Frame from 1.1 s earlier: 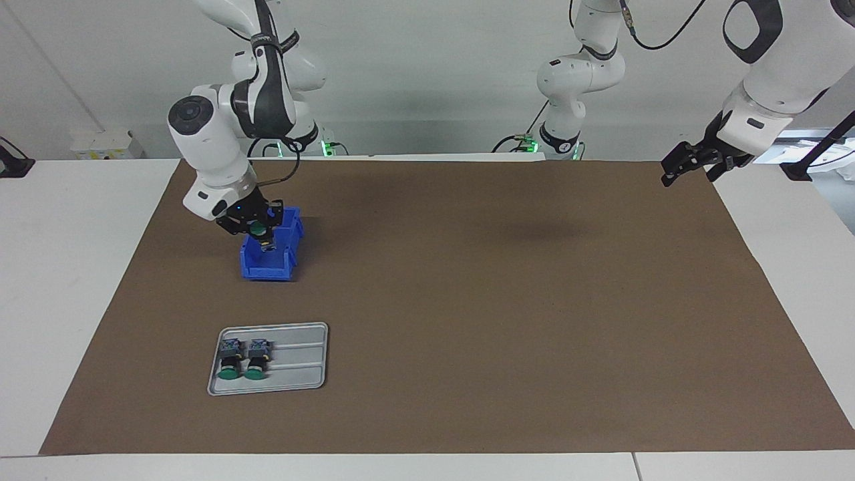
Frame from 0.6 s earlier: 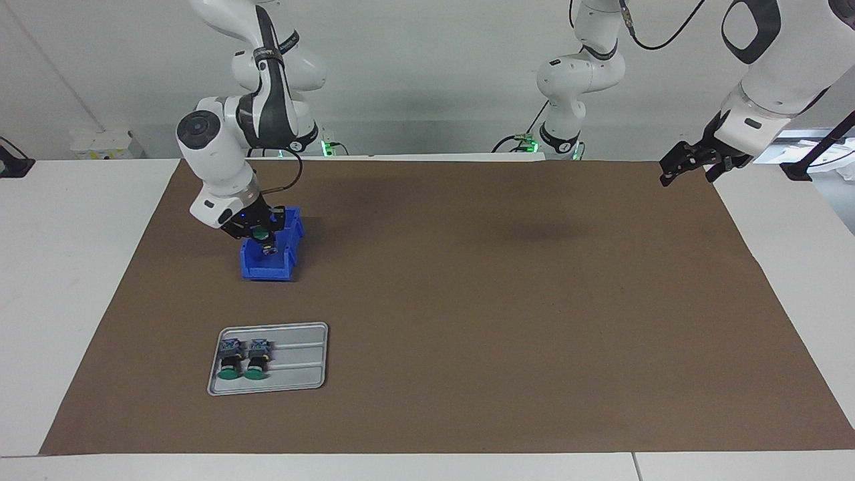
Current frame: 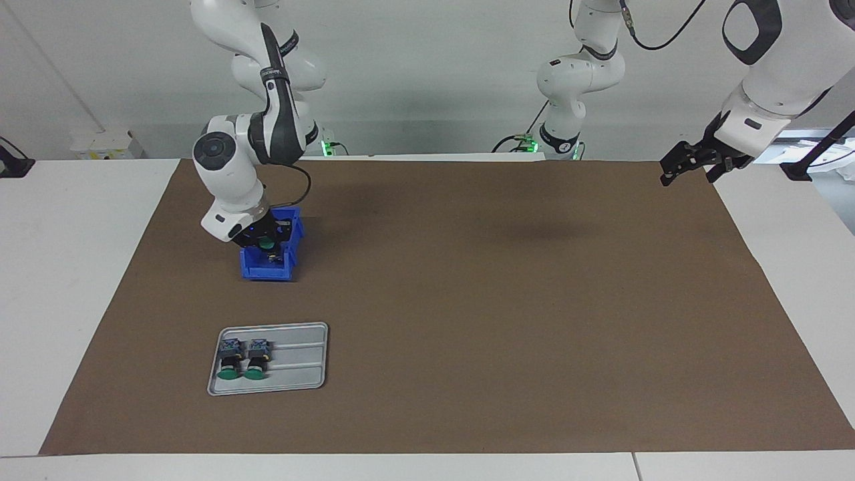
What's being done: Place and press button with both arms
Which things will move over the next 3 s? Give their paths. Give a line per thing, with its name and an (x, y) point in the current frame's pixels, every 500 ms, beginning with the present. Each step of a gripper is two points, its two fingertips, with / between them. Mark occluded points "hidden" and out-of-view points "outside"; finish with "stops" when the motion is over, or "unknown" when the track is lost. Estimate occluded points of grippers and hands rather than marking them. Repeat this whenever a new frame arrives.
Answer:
robot's right gripper: (265, 250)/(279, 248) (268, 251)/(281, 249) (267, 250)/(280, 248) (263, 250)/(282, 247) (253, 241)/(280, 237) (208, 184)/(255, 180) (196, 180)/(245, 175)

